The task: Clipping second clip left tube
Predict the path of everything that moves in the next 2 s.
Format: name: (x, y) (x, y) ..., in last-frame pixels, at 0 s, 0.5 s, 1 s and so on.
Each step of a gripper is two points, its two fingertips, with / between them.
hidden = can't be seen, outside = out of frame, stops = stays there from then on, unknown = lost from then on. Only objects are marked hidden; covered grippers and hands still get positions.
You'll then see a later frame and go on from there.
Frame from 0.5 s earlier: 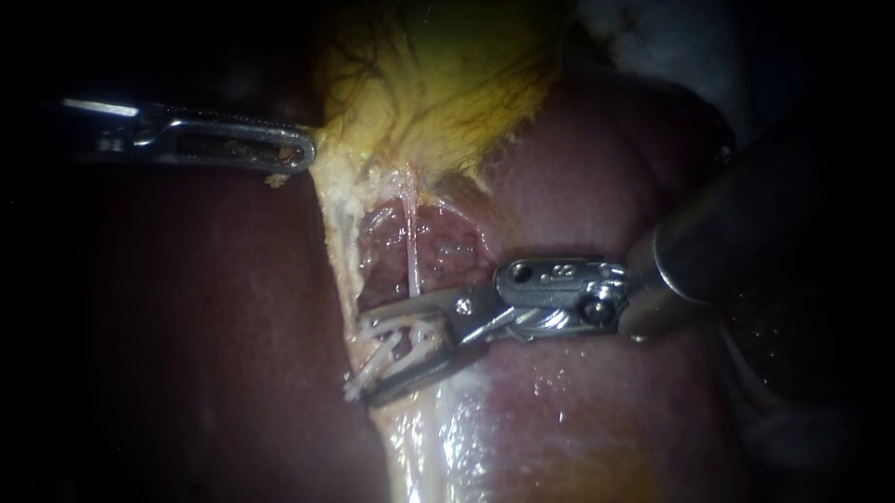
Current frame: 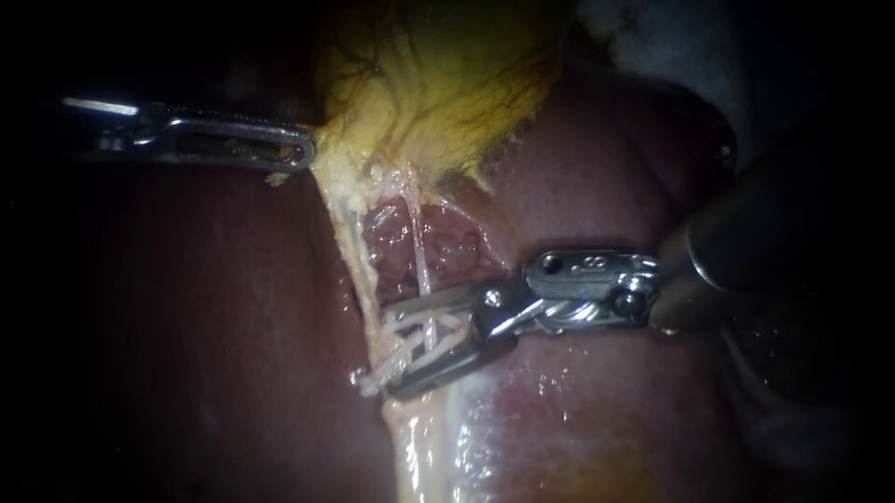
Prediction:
white surgical clip: (427, 337) (442, 310) (411, 312) (387, 348) (375, 351)
right gripper: (383, 312)/(390, 394) (404, 296)/(410, 361) (365, 302)/(369, 351) (343, 341)/(352, 386) (331, 351)/(341, 387)

